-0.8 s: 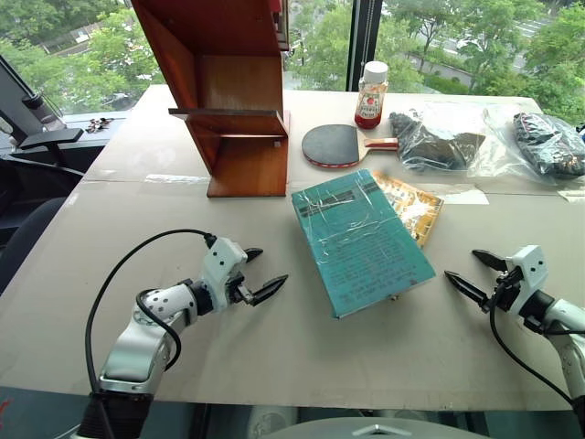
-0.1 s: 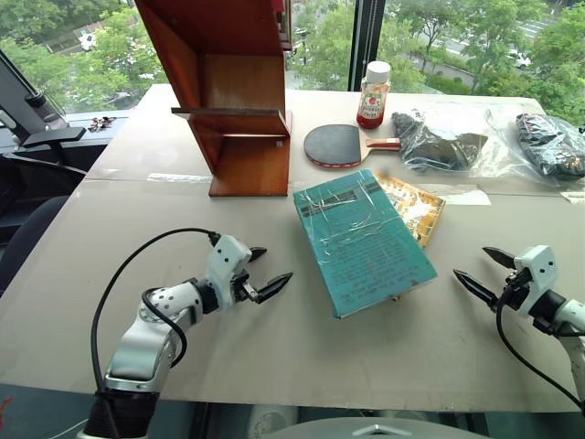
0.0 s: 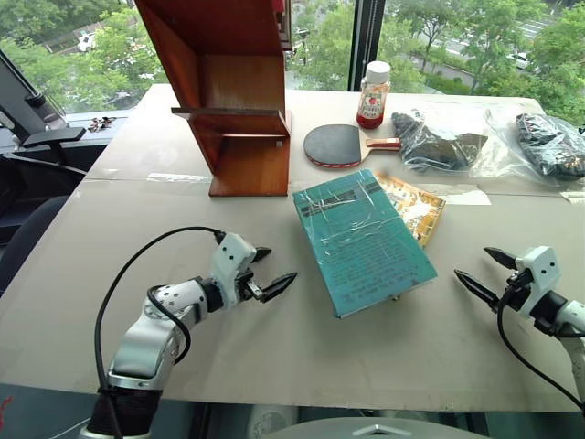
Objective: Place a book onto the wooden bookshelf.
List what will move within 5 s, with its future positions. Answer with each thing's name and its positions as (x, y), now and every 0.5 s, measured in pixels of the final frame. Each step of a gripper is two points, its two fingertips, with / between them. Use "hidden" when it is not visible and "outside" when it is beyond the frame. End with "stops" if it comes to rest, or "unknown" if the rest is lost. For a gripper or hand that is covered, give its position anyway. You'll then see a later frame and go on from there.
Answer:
teal book wrapped in plastic: (358, 239) (360, 239) (362, 239) (364, 236) (383, 144) (366, 98) (340, 69) (279, 73) (242, 83) (233, 93) (236, 97)
left gripper: (298, 273)/(271, 250) (329, 273)/(308, 266) (359, 273)/(346, 283) (357, 275)/(349, 282) (353, 212)/(344, 215) (313, 144)/(307, 152) (264, 79)/(265, 93) (204, 80)/(210, 91) (175, 91)/(183, 100) (141, 79)/(165, 110) (191, 143)/(196, 160)
right gripper: (454, 269)/(484, 248) (462, 281)/(489, 253) (469, 294)/(494, 259) (469, 288)/(485, 247) (480, 255)/(495, 215) (484, 207)/(500, 170) (486, 158)/(503, 124) (479, 146)/(495, 112) (472, 147)/(490, 114) (468, 148)/(488, 116) (463, 197)/(484, 167)

